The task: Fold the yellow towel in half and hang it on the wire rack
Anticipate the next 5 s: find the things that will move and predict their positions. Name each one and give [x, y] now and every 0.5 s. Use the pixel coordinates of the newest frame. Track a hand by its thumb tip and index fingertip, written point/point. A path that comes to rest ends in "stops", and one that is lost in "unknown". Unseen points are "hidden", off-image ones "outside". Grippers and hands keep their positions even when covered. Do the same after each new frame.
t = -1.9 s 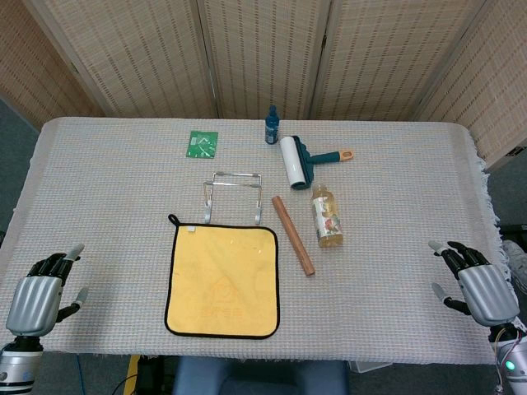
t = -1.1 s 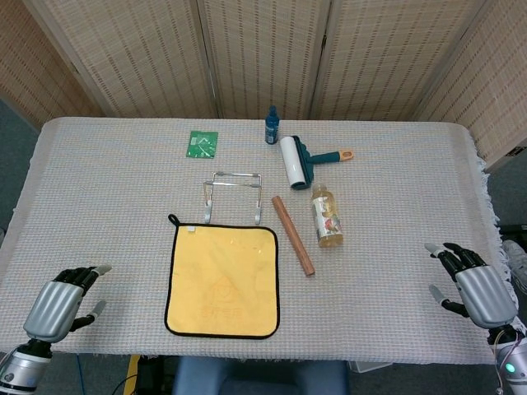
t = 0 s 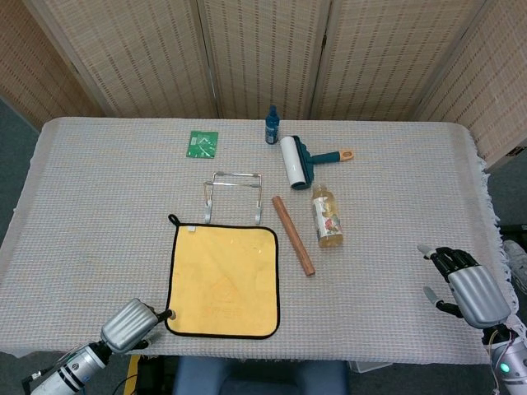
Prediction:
left robot hand: [161, 334]/[173, 317] [168, 332]/[179, 316] [174, 329]/[181, 317] [176, 326]/[181, 317] [177, 324]/[181, 316] [176, 323]/[180, 315] [174, 323]/[178, 314] [173, 323]/[177, 314] [171, 323]/[176, 314] [170, 321]/[175, 313] [168, 317]/[173, 308]
right robot hand: [425, 288]/[417, 246] [425, 288]/[419, 246] [425, 288]/[418, 246] [412, 290]/[402, 249] [367, 303]/[350, 270] [314, 326]/[298, 306] [286, 334]/[274, 323] [275, 332]/[265, 324] [271, 329]/[261, 323] [268, 326]/[259, 320] [271, 325]/[263, 319]

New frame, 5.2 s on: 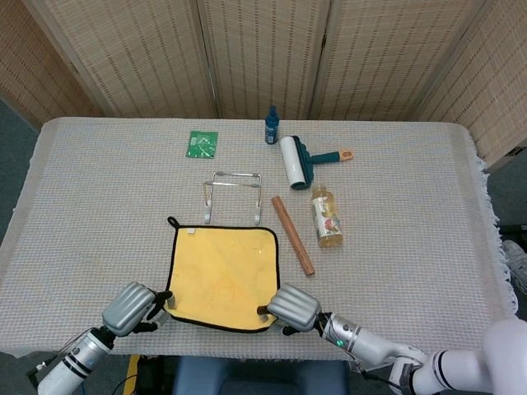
yellow towel with dark backing: [223, 277] [223, 276] [223, 266] [223, 260] [223, 257] [223, 255] stops
left robot hand: [167, 315]/[172, 306] [165, 314]/[168, 306] [169, 286]/[171, 278] [171, 262]/[173, 253] [170, 246]/[174, 238] [161, 242]/[166, 225] [149, 246]/[152, 211] [138, 253]/[141, 215] [135, 258]/[138, 220] [132, 261]/[134, 222] [128, 262]/[129, 223]
right robot hand: [273, 324]/[264, 318] [274, 317]/[266, 310] [269, 292]/[263, 286] [264, 271]/[260, 264] [261, 258]/[257, 251] [259, 251]/[254, 243] [258, 245]/[251, 236] [262, 239]/[241, 209] [261, 244]/[251, 232] [265, 248]/[260, 241] [264, 250]/[258, 243]

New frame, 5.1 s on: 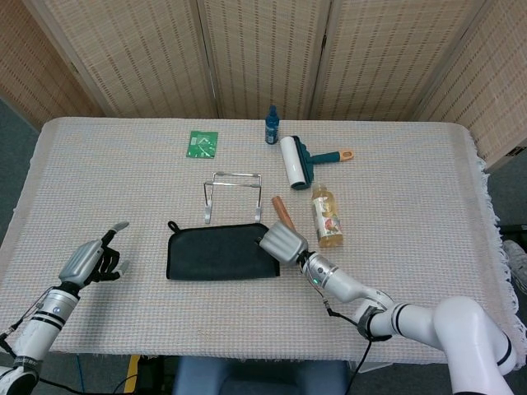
yellow towel with dark backing: [223, 253] [222, 252] [221, 248] [233, 233] [244, 216] [236, 199] [233, 184] [232, 187] [231, 201] stops
left robot hand: [128, 263]/[128, 223] [125, 262]/[125, 222] [123, 259]/[122, 220] [120, 260]/[119, 220] [117, 263]/[116, 224] [111, 268]/[110, 229] [106, 270]/[106, 230] [104, 271]/[103, 231] [103, 268]/[102, 227] [98, 260]/[96, 220] [90, 262]/[89, 223]
right robot hand: [263, 250]/[258, 243] [261, 249]/[255, 242] [255, 238]/[248, 229] [251, 209]/[244, 197] [253, 182]/[245, 171] [243, 160]/[236, 148] [241, 141]/[235, 128] [239, 138]/[232, 121] [248, 142]/[233, 107] [305, 173]/[289, 136] [376, 219]/[362, 179]

